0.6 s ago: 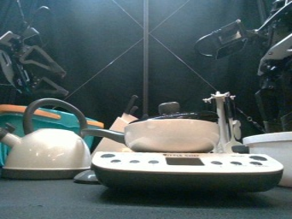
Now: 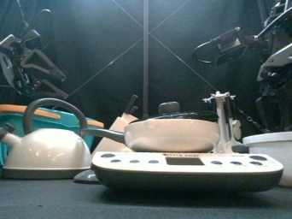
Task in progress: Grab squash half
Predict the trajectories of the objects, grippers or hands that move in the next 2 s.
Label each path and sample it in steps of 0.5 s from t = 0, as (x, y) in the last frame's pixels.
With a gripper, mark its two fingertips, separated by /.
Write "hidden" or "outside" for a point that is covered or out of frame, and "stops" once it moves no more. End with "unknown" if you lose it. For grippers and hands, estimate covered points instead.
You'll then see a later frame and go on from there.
robot's right gripper: outside/(274, 141) outside/(287, 154) outside/(287, 160) (281, 137)/(274, 137) (275, 123)/(269, 123)

